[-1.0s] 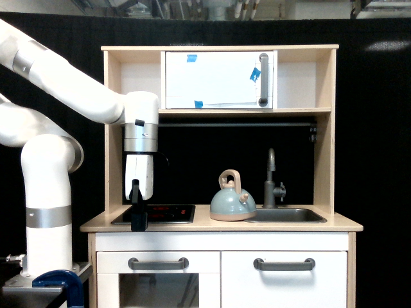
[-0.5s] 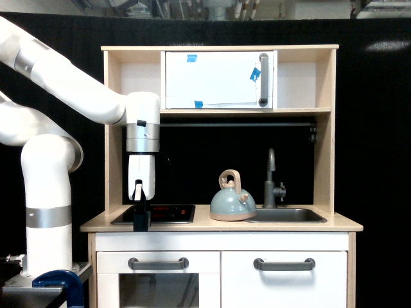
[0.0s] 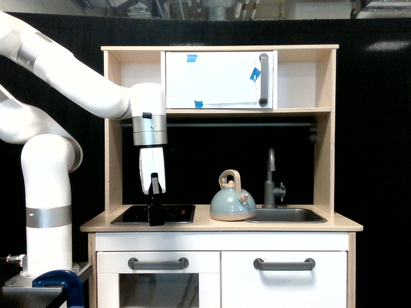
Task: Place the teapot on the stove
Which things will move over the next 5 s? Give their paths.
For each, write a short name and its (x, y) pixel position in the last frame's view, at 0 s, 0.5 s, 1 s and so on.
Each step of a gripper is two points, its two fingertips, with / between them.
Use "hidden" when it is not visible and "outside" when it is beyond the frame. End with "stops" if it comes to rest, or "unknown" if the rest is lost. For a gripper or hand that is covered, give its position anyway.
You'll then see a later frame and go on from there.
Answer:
gripper: (156, 215)/(159, 221) (186, 196)/(205, 200) (212, 184)/(245, 185) (226, 186)/(260, 183) (238, 186)/(274, 182) (246, 189)/(279, 179) (252, 187)/(286, 179) (253, 187)/(289, 184) (252, 183)/(286, 184) (246, 179)/(279, 180) (234, 174)/(264, 175)

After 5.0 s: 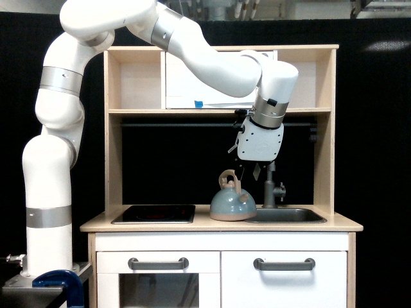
blue-green toy teapot: (233, 198) (233, 198) (233, 198) (232, 197) (218, 188) (174, 189) (152, 196) (155, 195) (162, 197) stops
gripper: (234, 174)/(264, 175) (227, 174)/(257, 175) (235, 180)/(240, 180) (235, 181)/(235, 181) (216, 172)/(216, 172) (178, 173)/(178, 173) (158, 179)/(158, 179) (158, 180)/(158, 180) (147, 178)/(172, 178) (147, 173)/(177, 174) (144, 155)/(177, 156)

